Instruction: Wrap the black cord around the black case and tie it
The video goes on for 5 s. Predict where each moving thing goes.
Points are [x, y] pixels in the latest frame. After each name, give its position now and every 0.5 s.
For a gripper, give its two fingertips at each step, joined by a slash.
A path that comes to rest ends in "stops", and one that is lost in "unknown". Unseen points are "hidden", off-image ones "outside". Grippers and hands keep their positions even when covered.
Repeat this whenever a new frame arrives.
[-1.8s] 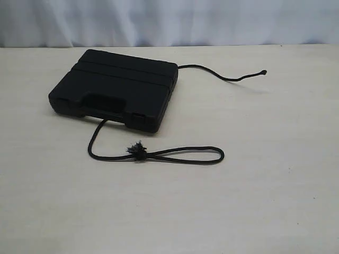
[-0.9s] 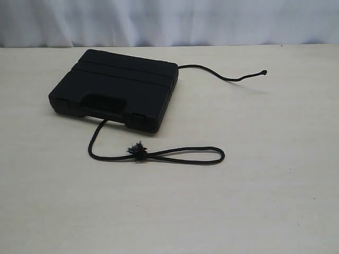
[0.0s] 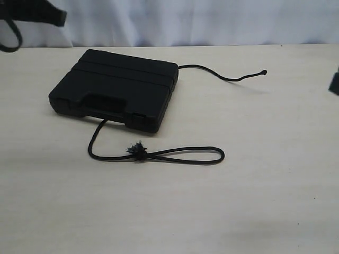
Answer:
black plastic case: [115, 90] [115, 90] [115, 90] [115, 90] [111, 94] [104, 101] [107, 95] [109, 90] [110, 90] [112, 89] [117, 88]
black cord with knotted loop: [162, 127] [162, 127] [162, 127] [162, 127] [160, 129] [157, 136] [160, 146] [165, 156] stops
robot's left gripper: [31, 1]/[31, 1] [94, 93]/[97, 99] [108, 110]/[105, 130] [116, 104]/[113, 124] [102, 121]/[100, 128] [106, 127]/[106, 134] [109, 88]/[110, 98] [109, 77]/[108, 89] [110, 78]/[109, 89] [111, 75]/[110, 87] [117, 75]/[117, 86]
robot's right gripper: outside [291, 95]/[294, 95] [291, 95]/[294, 95] [291, 94]/[293, 94] [291, 94]/[293, 93] [291, 97]/[294, 96] [291, 97]/[294, 97] [278, 115]/[299, 111] [218, 135]/[242, 132] [216, 153]/[236, 145] [218, 160]/[240, 155]

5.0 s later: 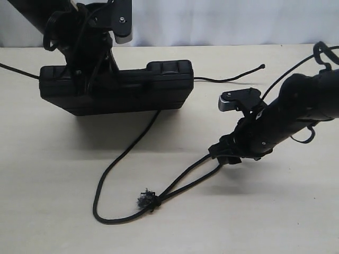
black plastic case: [117, 88] [119, 83] [121, 81] [121, 87] [121, 89] [121, 89] [121, 89] [121, 89] [121, 89] [119, 88] [116, 88]
black cord with knotted loop: [166, 156] [166, 155] [166, 156] [167, 161] stops
robot's left gripper: [117, 75]/[117, 86] [119, 72]/[119, 83] [119, 53]/[120, 66] [120, 51]/[120, 62] [127, 59]/[127, 59] [132, 64]/[132, 64] [132, 64]/[132, 65] [132, 65]/[132, 65] [128, 65]/[128, 65] [128, 64]/[128, 64] [124, 63]/[124, 63]
robot's right gripper: [218, 160]/[240, 155] [207, 158]/[228, 153] [202, 156]/[220, 150] [205, 154]/[217, 151] [210, 130]/[231, 124] [219, 49]/[247, 41] [166, 65]/[185, 20] [160, 82]/[174, 37] [166, 68]/[180, 30] [174, 71]/[175, 41] [176, 67]/[179, 38]

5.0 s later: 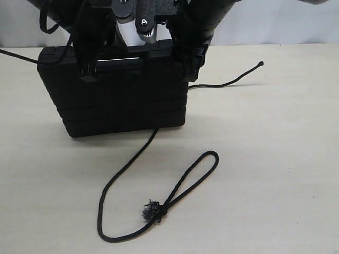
black plastic case: [116, 88] [116, 88] [116, 88] [116, 88] [118, 85] [120, 83] [119, 83] [119, 79] [108, 78] [111, 84] [110, 75]
robot's left gripper: [124, 63]/[124, 63] [124, 64]/[124, 64] [124, 64]/[124, 64] [124, 63]/[124, 64] [124, 62]/[124, 64] [121, 47]/[116, 80] [117, 40]/[112, 73] [121, 54]/[118, 82] [108, 58]/[113, 68] [114, 62]/[122, 70] [113, 49]/[119, 59]
robot's right gripper: [176, 67]/[179, 38] [192, 42]/[201, 17] [162, 35]/[175, 19] [162, 66]/[172, 31] [162, 76]/[169, 49] [168, 77]/[172, 51] [171, 79]/[173, 52] [172, 79]/[175, 53] [214, 61]/[238, 35] [206, 55]/[240, 43] [223, 57]/[259, 43]

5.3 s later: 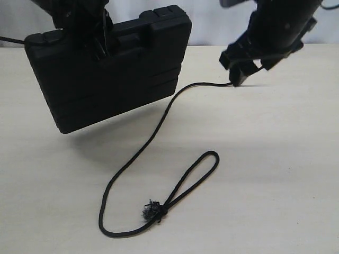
black plastic case: [109, 70] [86, 71] [87, 73] [111, 81] [137, 90] [155, 93] [165, 95] [167, 96] [169, 98] stops
black cord with knotted loop: [168, 160] [168, 160] [168, 160] [191, 148] [215, 136] [221, 131] stops
robot's left gripper: [110, 33]/[116, 45] [88, 27]/[94, 39] [89, 28]/[95, 40] [91, 29]/[97, 41] [134, 37]/[137, 50] [166, 52]/[169, 65] [168, 61]/[171, 74] [171, 64]/[174, 78] [168, 64]/[170, 78] stops
robot's right gripper: [232, 80]/[264, 67] [217, 151]/[240, 135] [202, 162]/[223, 150] [231, 156]/[233, 155] [287, 145]/[289, 144] [298, 134]/[301, 134] [293, 128]/[323, 130] [300, 93]/[336, 89] [261, 58]/[283, 39] [233, 79]/[243, 41] [232, 87]/[237, 47]

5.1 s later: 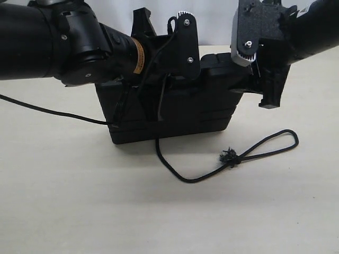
black plastic case: [170, 98] [169, 98] [166, 97] [164, 96] [161, 96] [161, 96] [161, 96] [161, 96] [162, 96] [165, 96] [170, 98]
robot's left gripper: [170, 65]/[172, 79] [170, 65]/[172, 79] [169, 65]/[170, 79] [170, 62]/[172, 81] [170, 28]/[176, 72] [44, 24]/[63, 61] [62, 53]/[64, 88] [106, 61]/[107, 92] [111, 71]/[113, 96] [114, 70]/[116, 95] [123, 75]/[128, 102]
robot's right gripper: [231, 89]/[234, 50] [225, 93]/[227, 56] [217, 94]/[227, 60] [218, 95]/[227, 61] [217, 95]/[225, 63] [218, 96]/[226, 64] [219, 96]/[226, 64] [219, 96]/[226, 64] [219, 96]/[226, 63] [221, 93]/[231, 62] [253, 77]/[279, 50]

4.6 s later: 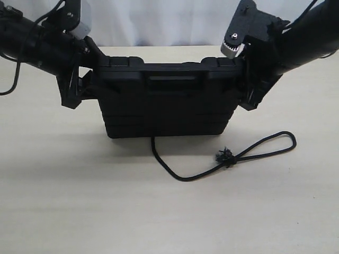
black plastic case: [168, 97] [170, 98] [157, 96] [158, 91] [158, 91] [158, 91] [158, 91] [158, 91] [158, 91] [155, 85] [151, 80]
black cord with knotted loop: [218, 128] [215, 126] [214, 126] [212, 126] [212, 125] [212, 125] [212, 125] [212, 125] [203, 121] [194, 116] [186, 110]
robot's left gripper: [116, 71]/[119, 96] [117, 74]/[124, 100] [102, 76]/[112, 103] [107, 75]/[118, 104] [108, 75]/[119, 103] [107, 75]/[118, 104] [107, 75]/[118, 104] [107, 75]/[118, 104] [107, 75]/[117, 104] [105, 74]/[118, 102] [103, 72]/[119, 96]
robot's right gripper: [224, 93]/[238, 62] [251, 77]/[278, 51] [269, 83]/[306, 69] [290, 108]/[336, 108] [267, 137]/[305, 155] [230, 147]/[261, 167] [214, 145]/[242, 164] [212, 145]/[239, 165] [220, 153]/[224, 155] [221, 150]/[226, 150] [204, 150]/[209, 148]

